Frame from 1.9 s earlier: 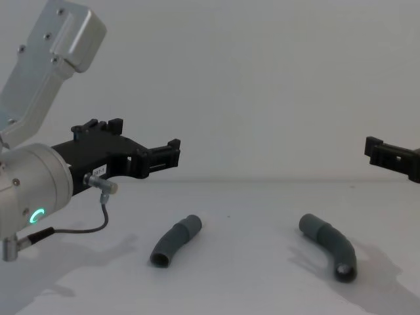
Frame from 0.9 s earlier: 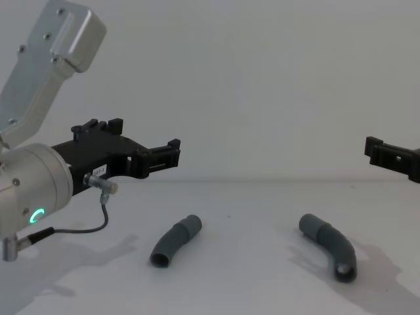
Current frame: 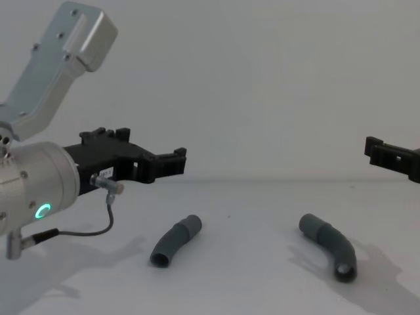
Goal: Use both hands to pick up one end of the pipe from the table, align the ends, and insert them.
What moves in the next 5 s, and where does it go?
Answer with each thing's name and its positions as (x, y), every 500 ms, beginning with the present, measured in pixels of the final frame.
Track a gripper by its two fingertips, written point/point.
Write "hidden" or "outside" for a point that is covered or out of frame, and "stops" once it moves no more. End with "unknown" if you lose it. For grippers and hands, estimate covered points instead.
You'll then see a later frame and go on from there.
gray hose with white connector: (176, 239) (176, 239) (176, 239) (176, 239) (176, 239) (176, 239) (176, 239) (173, 237) (168, 235) (166, 234) (166, 233)
left gripper: (182, 160)/(125, 138) (198, 186)/(144, 165) (203, 205)/(152, 184) (191, 214)/(143, 196) (189, 217)/(144, 201) (192, 224)/(150, 207) (197, 225)/(156, 211) (194, 227)/(162, 215) (189, 230)/(168, 221) (185, 231)/(172, 224) (184, 231)/(172, 224)
right gripper: (369, 149)/(419, 138) (369, 149)/(419, 138) (369, 149)/(419, 138) (369, 149)/(419, 138) (369, 149)/(419, 138) (369, 149)/(419, 138) (369, 149)/(419, 138) (369, 149)/(419, 138) (369, 149)/(419, 138) (368, 151)/(419, 141) (363, 157)/(419, 147)

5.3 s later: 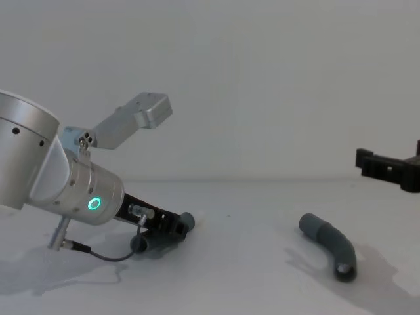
right gripper: (360, 160)/(419, 150) (338, 186)/(395, 172) (319, 208)/(370, 187) (307, 221)/(356, 200) (301, 227)/(348, 207) (300, 234)/(343, 216) (301, 240)/(341, 222) (302, 246)/(341, 228) (307, 247)/(336, 232) (314, 245)/(329, 235) (318, 244)/(327, 236)

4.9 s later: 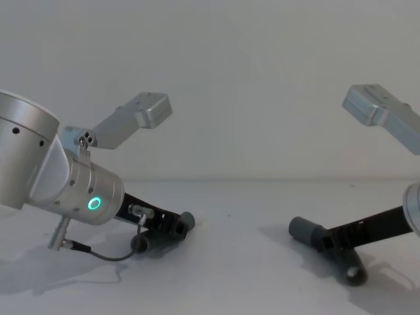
gray hose with white connector: (165, 233) (173, 224) (185, 195) (180, 181) (183, 176) (195, 169) (207, 165) (214, 164) (216, 165) (215, 167) (216, 169)
gray hose with plain cuff: (331, 247) (332, 238) (339, 207) (361, 197) (375, 198) (373, 190) (368, 184) (364, 181) (360, 180) (357, 179) (355, 179)
left gripper: (184, 231)/(173, 224) (191, 224)/(180, 217) (203, 199)/(192, 190) (199, 187)/(188, 176) (201, 183)/(190, 170) (212, 177)/(201, 163) (224, 172)/(213, 158) (232, 171)/(221, 156) (234, 173)/(224, 157) (232, 175)/(223, 159) (233, 177)/(224, 160)
right gripper: (318, 244)/(327, 236) (319, 235)/(328, 227) (324, 206)/(334, 196) (347, 199)/(355, 185) (365, 204)/(370, 186) (363, 197)/(366, 177) (358, 192)/(358, 170) (353, 189)/(353, 168) (348, 186)/(348, 165) (343, 185)/(343, 164) (341, 185)/(341, 165)

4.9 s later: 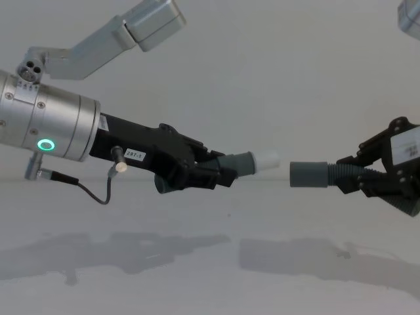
gray hose with white connector: (216, 169) (219, 170) (222, 171) (225, 171) (226, 172) (225, 171) (225, 170) (222, 167) (223, 166) (225, 168) (226, 171)
gray hose with plain cuff: (355, 179) (355, 178) (356, 174) (354, 172) (352, 167) (351, 164) (350, 162) (351, 159) (350, 157) (345, 156) (340, 155)
left gripper: (232, 177)/(224, 160) (234, 179)/(226, 161) (237, 179)/(229, 162) (241, 179)/(232, 162) (242, 180)/(234, 163) (242, 179)/(234, 162) (242, 178)/(234, 160) (238, 176)/(230, 158) (239, 174)/(231, 156) (241, 176)/(233, 158) (242, 180)/(235, 161)
right gripper: (341, 186)/(341, 165) (341, 184)/(341, 164) (341, 180)/(341, 160) (339, 179)/(339, 159) (337, 173)/(337, 153) (335, 171)/(336, 151) (334, 168)/(335, 148) (335, 166)/(335, 146) (333, 163)/(333, 143) (329, 162)/(328, 141) (324, 160)/(323, 140)

